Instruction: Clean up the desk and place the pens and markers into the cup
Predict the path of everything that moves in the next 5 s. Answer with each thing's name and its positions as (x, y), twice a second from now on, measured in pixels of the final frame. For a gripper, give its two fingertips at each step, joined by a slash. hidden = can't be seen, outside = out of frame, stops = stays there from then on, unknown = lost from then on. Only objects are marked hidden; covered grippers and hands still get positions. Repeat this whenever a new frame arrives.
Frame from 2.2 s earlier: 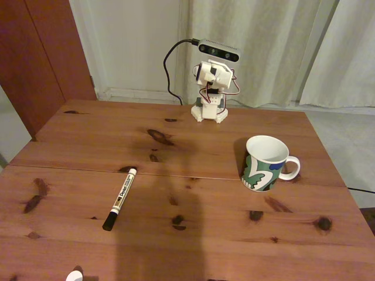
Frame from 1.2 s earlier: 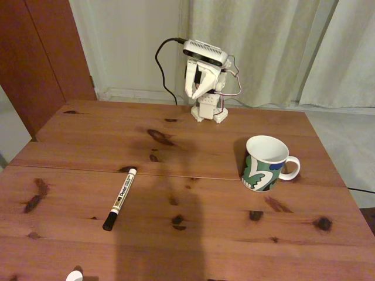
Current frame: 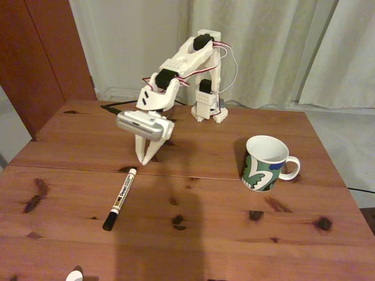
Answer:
white marker with black cap: (121, 198) (121, 198) (121, 198) (121, 198) (121, 198) (121, 198) (121, 198) (110, 203) (93, 209) stops
gripper: (143, 165)/(143, 165) (139, 161)/(139, 161) (132, 175)/(131, 175) (132, 176)/(132, 176) (133, 176)/(133, 176) (132, 177)/(126, 180) (134, 179)/(124, 184) (134, 184)/(131, 185) (133, 182)/(133, 182) (118, 174)/(118, 174) (113, 168)/(113, 168)

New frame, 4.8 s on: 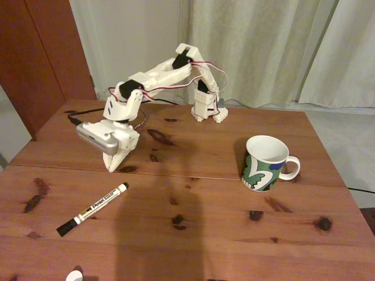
white marker with black cap: (93, 209) (93, 209) (93, 209) (93, 209) (93, 209) (93, 209) (93, 210) (91, 216) (97, 208) (119, 178) (140, 148)
gripper: (111, 171)/(111, 171) (112, 168)/(112, 168) (105, 161)/(105, 161) (128, 180)/(128, 180) (132, 185)/(132, 185) (131, 186)/(126, 189) (127, 189)/(122, 192) (124, 195)/(120, 196) (127, 187)/(125, 188) (140, 154)/(138, 155) (151, 129)/(149, 131)

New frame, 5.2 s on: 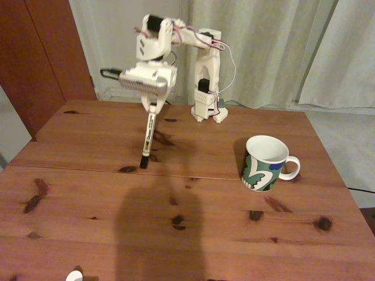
white marker with black cap: (149, 136) (161, 108) (193, 83) (224, 68) (250, 76) (270, 85) (279, 92) (281, 99) (280, 110) (268, 127) (256, 144)
gripper: (156, 116)/(155, 117) (169, 89)/(168, 89) (205, 59)/(206, 57) (232, 46)/(234, 43) (259, 53)/(261, 49) (287, 55)/(290, 51) (288, 72)/(291, 69) (293, 78)/(296, 75) (296, 82)/(299, 79) (290, 85)/(296, 79) (282, 82)/(285, 79)

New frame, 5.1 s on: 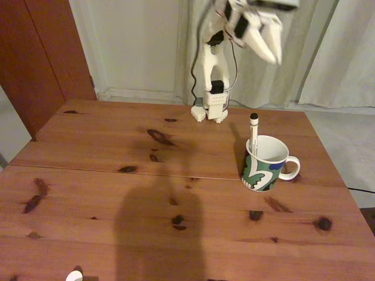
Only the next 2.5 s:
gripper: (277, 70)/(277, 70) (232, 44)/(232, 44) (206, 57)/(206, 57) (191, 69)/(191, 69) (173, 75)/(173, 74) (173, 75)/(173, 74)

